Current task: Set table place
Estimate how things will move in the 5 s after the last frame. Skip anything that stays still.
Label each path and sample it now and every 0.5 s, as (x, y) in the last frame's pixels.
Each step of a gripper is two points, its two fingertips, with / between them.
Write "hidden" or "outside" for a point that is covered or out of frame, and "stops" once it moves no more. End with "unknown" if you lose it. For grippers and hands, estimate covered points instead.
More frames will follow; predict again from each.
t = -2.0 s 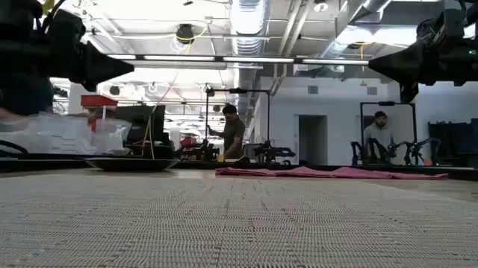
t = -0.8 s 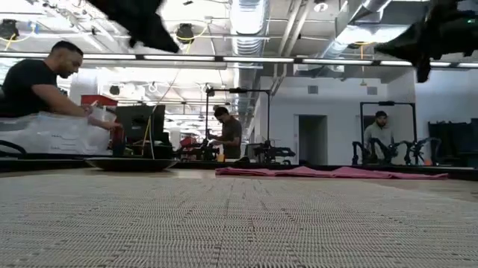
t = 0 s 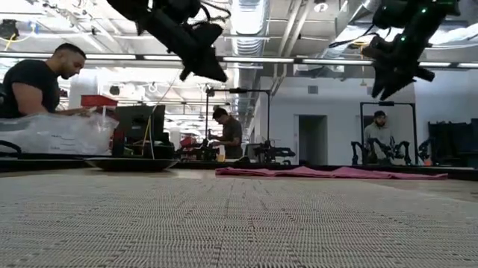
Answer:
left gripper: (225, 82)/(227, 79) (243, 128)/(246, 126) (238, 154)/(240, 152) (236, 138)/(239, 136) (235, 136)/(239, 134) (240, 136)/(243, 133) (239, 138)/(242, 136) (261, 102)/(264, 99) (285, 68)/(286, 65) (303, 41)/(304, 38) (304, 42)/(307, 29)
right gripper: (373, 98)/(381, 100) (373, 88)/(382, 92) (375, 86)/(384, 90) (375, 86)/(383, 90) (374, 85)/(383, 90) (374, 85)/(383, 91) (371, 92)/(383, 98) (366, 92)/(378, 99) (365, 66)/(375, 74) (367, 35)/(374, 43) (377, 32)/(386, 40)

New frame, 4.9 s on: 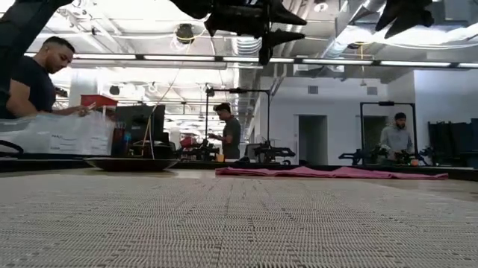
pink cloth napkin: (329, 173) (329, 173) (329, 173) (329, 173) (329, 173) (329, 173) (329, 173) (326, 173) (304, 169) (275, 163) (240, 159)
left gripper: (305, 36)/(307, 23) (296, 66)/(307, 51) (247, 122)/(253, 118) (227, 146)/(235, 141) (226, 163)/(239, 154) (222, 163)/(238, 155) (223, 165)/(239, 159) (234, 164)/(238, 162) (237, 149)/(240, 148) (229, 137)/(233, 136) (208, 122)/(211, 120)
right gripper: (375, 31)/(385, 39) (383, 33)/(392, 43) (385, 33)/(394, 43) (386, 33)/(394, 43) (386, 31)/(394, 42) (390, 27)/(398, 36) (390, 27)/(398, 36) (390, 27)/(398, 36) (388, 26)/(397, 36) (385, 25)/(393, 35) (381, 23)/(390, 33)

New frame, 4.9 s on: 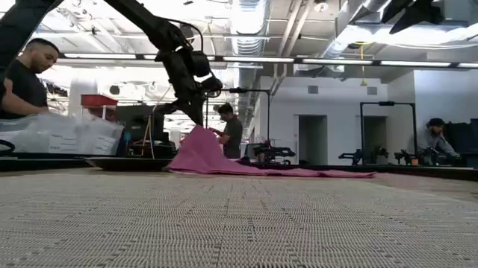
pink cloth napkin: (238, 160) (249, 153) (260, 152) (277, 154) (295, 158) (302, 159) (303, 160) (305, 163) (308, 166) stops
left gripper: (200, 127)/(203, 125) (240, 103)/(244, 101) (260, 102)/(264, 100) (288, 111)/(292, 109) (297, 119)/(300, 117) (294, 120)/(297, 118) (292, 119)/(296, 117) (284, 116)/(288, 113) (276, 112)/(280, 109) (275, 117)/(279, 114) (274, 130)/(281, 123)
right gripper: (381, 23)/(390, 33) (381, 23)/(390, 33) (381, 23)/(390, 33) (383, 21)/(392, 32) (387, 16)/(395, 28) (388, 13)/(396, 26) (390, 13)/(397, 24) (397, 12)/(403, 20) (404, 12)/(408, 16) (410, 12)/(413, 13) (411, 11)/(414, 13)

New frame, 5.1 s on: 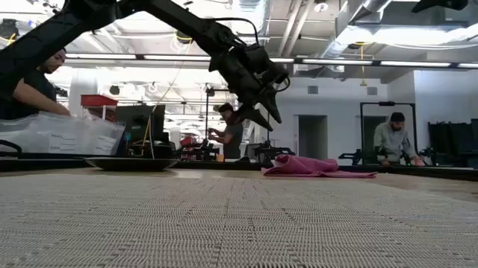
left gripper: (273, 131)/(281, 124) (265, 139)/(276, 133) (267, 144)/(280, 139) (268, 148)/(284, 144) (270, 150)/(287, 146) (270, 150)/(287, 146) (271, 151)/(286, 147) (273, 153)/(285, 149) (290, 159)/(301, 153) (292, 158)/(302, 151) (280, 158)/(288, 152)

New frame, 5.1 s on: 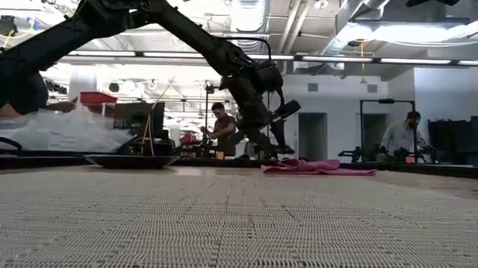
pink cloth napkin: (313, 168) (314, 170) (314, 170) (314, 170) (314, 170) (314, 170) (314, 170) (314, 170) (314, 169) (304, 169) (301, 169)
left gripper: (278, 159)/(285, 153) (293, 148)/(298, 144) (259, 147)/(264, 145) (260, 146)/(263, 145) (247, 124)/(250, 124) (225, 90)/(228, 89) (206, 61)/(209, 60) (201, 57)/(204, 57) (196, 52)/(199, 51) (194, 47)/(197, 46) (192, 47)/(195, 46)
right gripper: (406, 5)/(409, 7) (409, 10)/(412, 11) (411, 8)/(414, 10) (402, 11)/(405, 13) (369, 46)/(372, 48) (321, 103)/(324, 104) (284, 149)/(287, 150) (288, 155)/(291, 156) (291, 160)/(295, 161) (279, 162)/(284, 163) (269, 164)/(274, 164)

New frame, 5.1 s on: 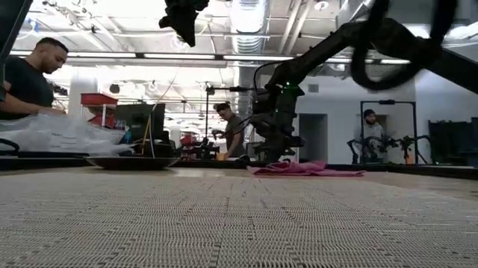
pink cloth napkin: (301, 169) (299, 169) (296, 170) (294, 170) (294, 170) (294, 170) (294, 170) (294, 170) (286, 170) (275, 170) (269, 170)
left gripper: (191, 47)/(195, 46) (187, 39)/(191, 38) (184, 32)/(187, 31) (180, 26)/(183, 24) (176, 20)/(179, 19) (175, 16)/(178, 15) (179, 19)/(181, 18) (180, 19)/(183, 17) (182, 23)/(186, 21) (185, 28)/(188, 26) (186, 31)/(190, 29)
right gripper: (267, 164)/(272, 165) (264, 150)/(268, 151) (261, 137)/(265, 137) (248, 124)/(251, 125) (235, 130)/(239, 131) (268, 152)/(272, 153) (273, 163)/(278, 163) (273, 162)/(278, 162) (256, 147)/(260, 148) (234, 128)/(239, 129) (221, 117)/(226, 118)

